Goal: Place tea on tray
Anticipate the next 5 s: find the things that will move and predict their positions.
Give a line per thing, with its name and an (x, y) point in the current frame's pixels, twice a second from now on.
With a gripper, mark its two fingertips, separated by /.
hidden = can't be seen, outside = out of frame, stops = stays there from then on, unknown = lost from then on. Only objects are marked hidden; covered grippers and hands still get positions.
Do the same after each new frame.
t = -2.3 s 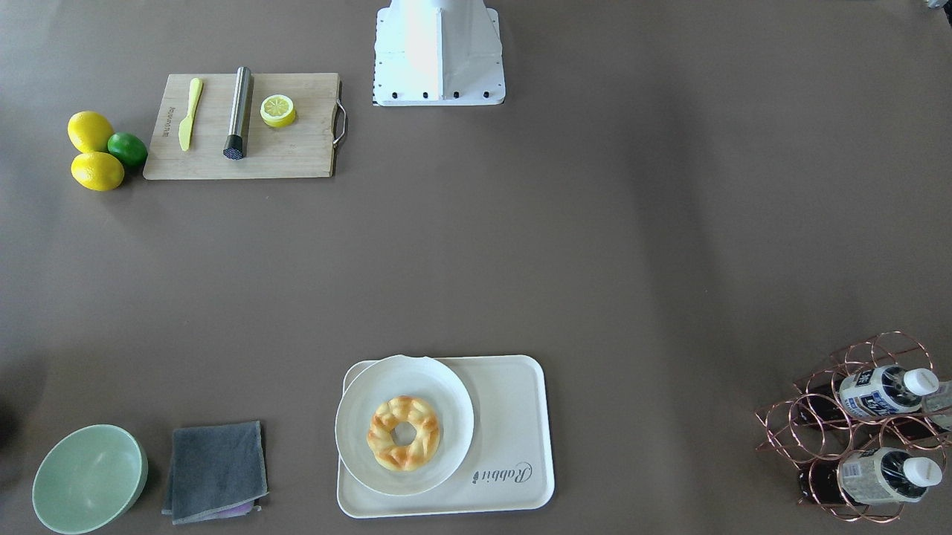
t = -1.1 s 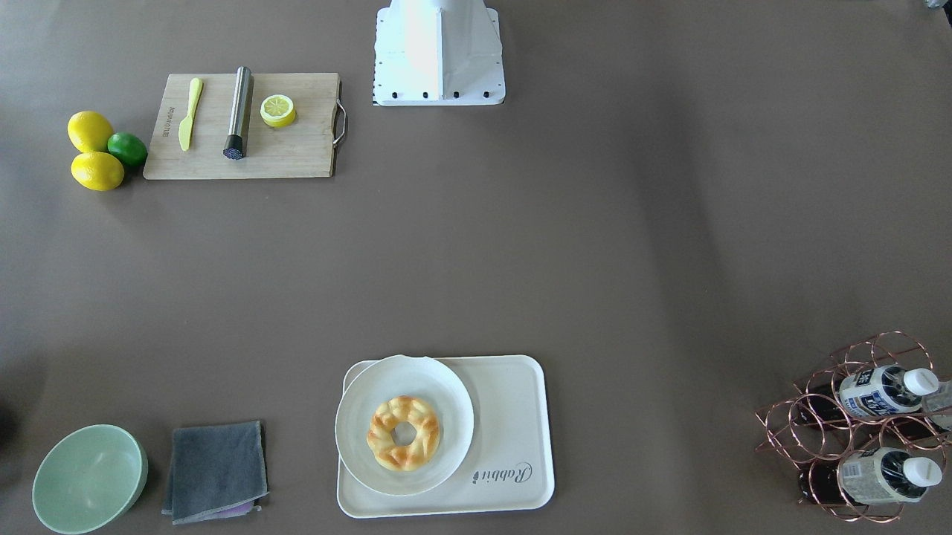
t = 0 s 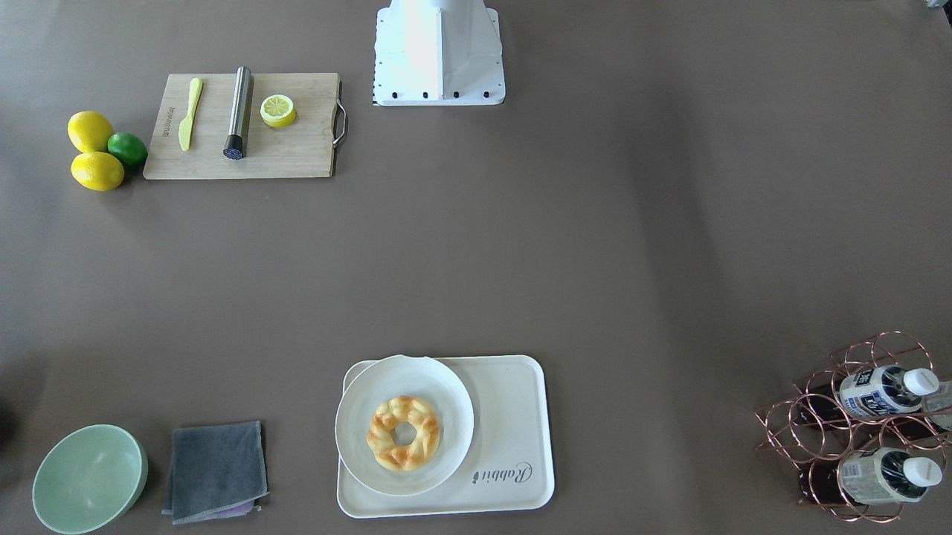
robot's left gripper: outside outside outside outside outside outside outside outside/(900, 215) (930, 290)/(869, 280) outside/(895, 322) (941, 355)/(874, 352)

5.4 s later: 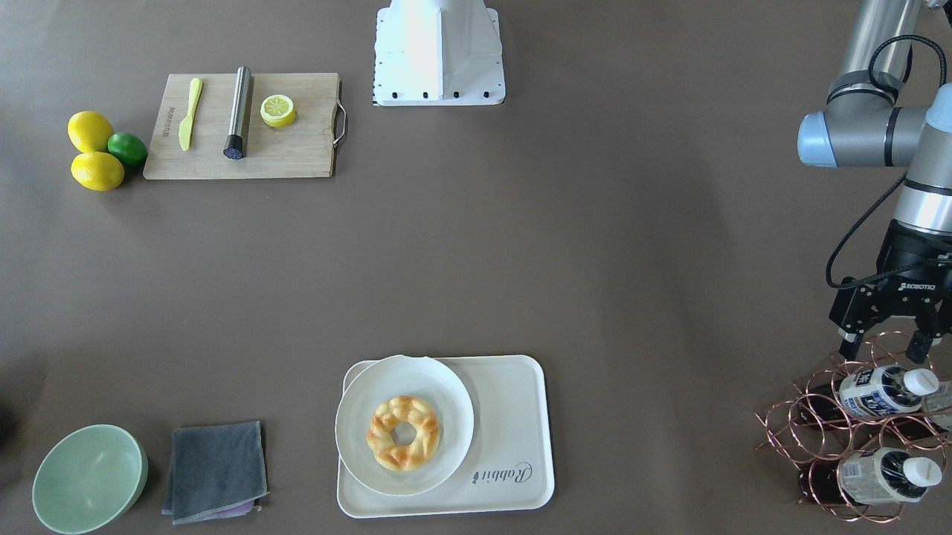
dark tea bottle with white cap: (867, 394) (867, 394) (867, 394) (867, 394) (865, 394) (868, 392) (883, 383) (898, 374) (909, 358) (918, 337) (880, 315)
robot's left gripper: (913, 362)/(849, 358) (939, 362)/(867, 356) outside/(888, 364) outside/(890, 380) (943, 390)/(900, 388) (933, 390)/(907, 388) outside/(939, 376) outside outside outside outside

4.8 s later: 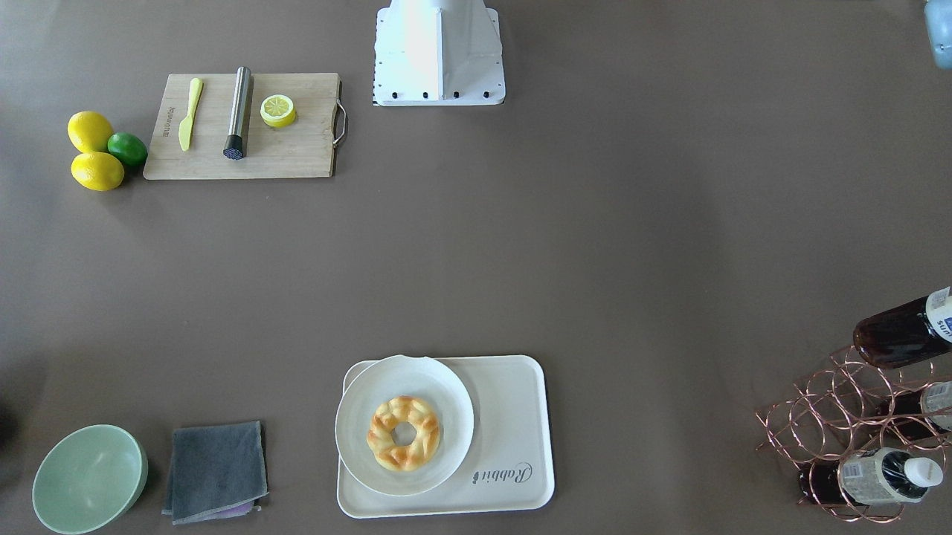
dark tea bottle with white cap: (922, 325) (826, 301) (729, 276) (631, 252) (533, 228) (490, 222) (464, 223) (439, 224) (422, 224) stops
robot's left gripper: outside (951, 278)/(924, 279) (770, 229)/(745, 232) (645, 200)/(620, 204) (558, 177)/(533, 181) (498, 173)/(473, 177) (452, 188)/(428, 193) (443, 189)/(421, 193) (428, 189)/(406, 192) stops

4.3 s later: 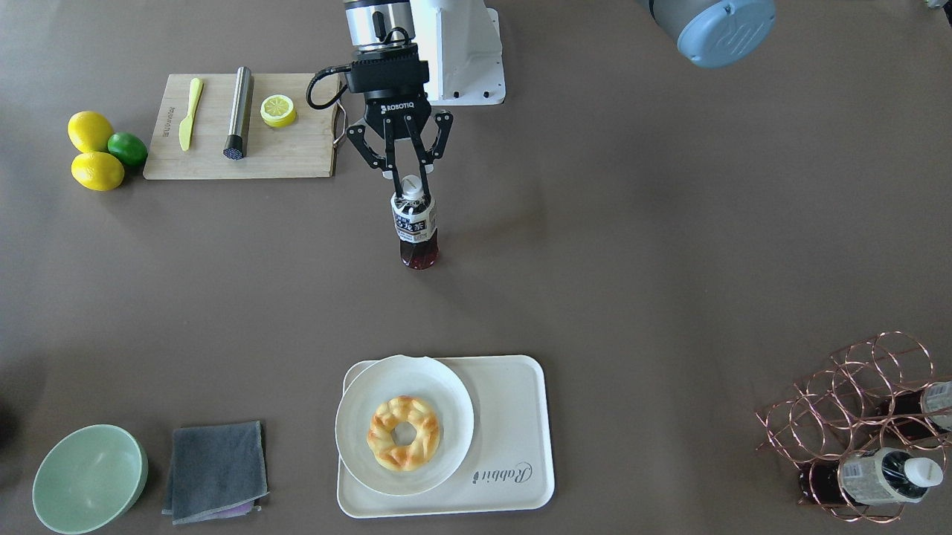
robot's left gripper: (425, 190)/(403, 193) (427, 191)/(405, 194) (441, 185)/(393, 192) (445, 172)/(381, 179) (468, 171)/(399, 177) (608, 193)/(532, 201) (844, 212)/(754, 220) outside outside outside outside
robot's right gripper: outside outside outside outside outside outside outside (105, 248)/(32, 264) (303, 215)/(232, 232) (379, 187)/(309, 202) (412, 173)/(344, 178)

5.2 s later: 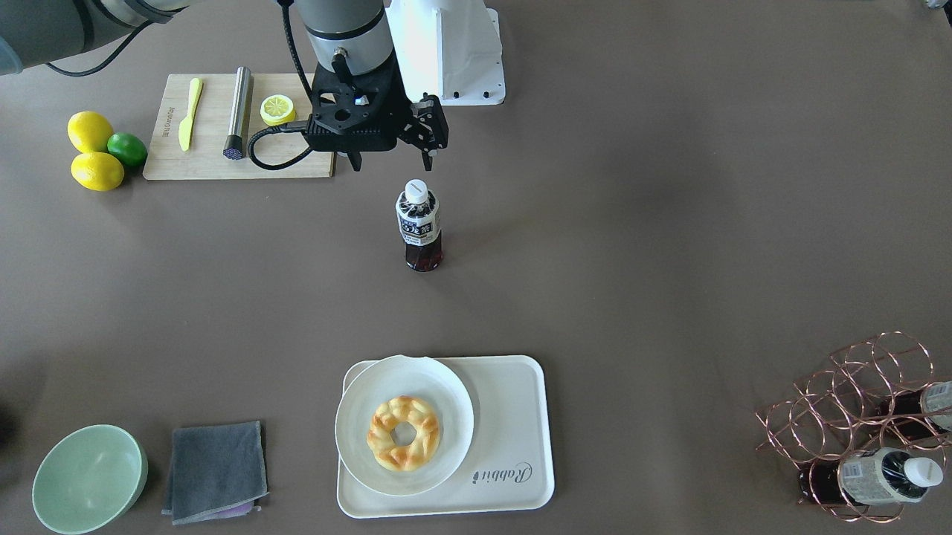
dark tea bottle with white cap: (419, 227) (419, 227) (419, 227) (419, 227) (419, 227) (419, 227) (419, 228) (416, 228) (423, 234) (437, 243) (449, 259)
robot's right gripper: (426, 169)/(360, 170) (444, 166)/(381, 166) (444, 171)/(382, 170) (452, 184)/(391, 184) (452, 186)/(391, 186) (449, 188)/(387, 188) (441, 195)/(389, 194) (432, 202)/(395, 202) (423, 207)/(400, 207) (436, 210)/(412, 210) (464, 234)/(438, 234)

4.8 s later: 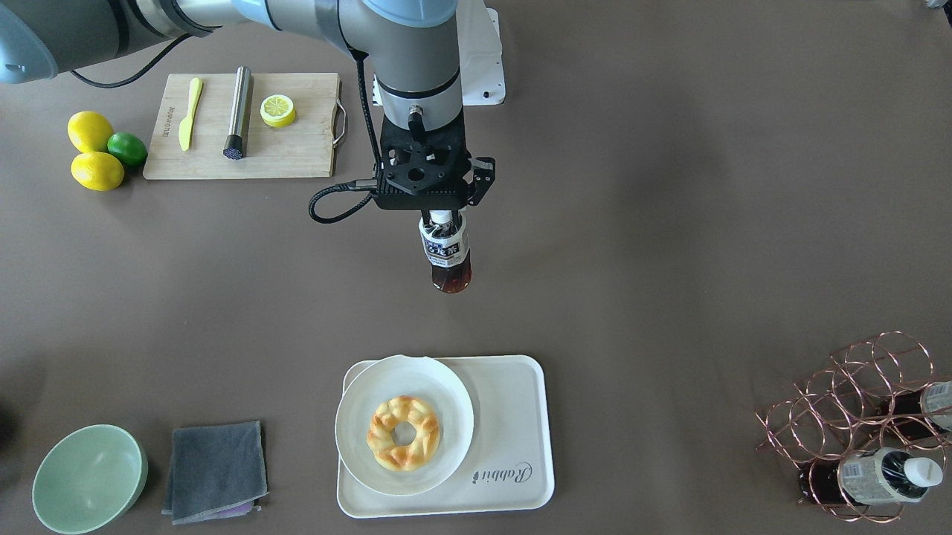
dark tea bottle with white cap: (445, 248) (455, 274) (466, 300) (480, 329) (495, 358) (507, 383) (505, 397) (505, 407) stops
robot's right gripper: (454, 221)/(429, 220) (475, 252)/(448, 252) (480, 276)/(452, 275) (506, 304)/(477, 304) (527, 347)/(499, 346) (525, 389)/(497, 390) (523, 394)/(496, 395) (532, 395)/(504, 396) (534, 396)/(507, 397) (540, 398)/(494, 400) (558, 393)/(481, 399)

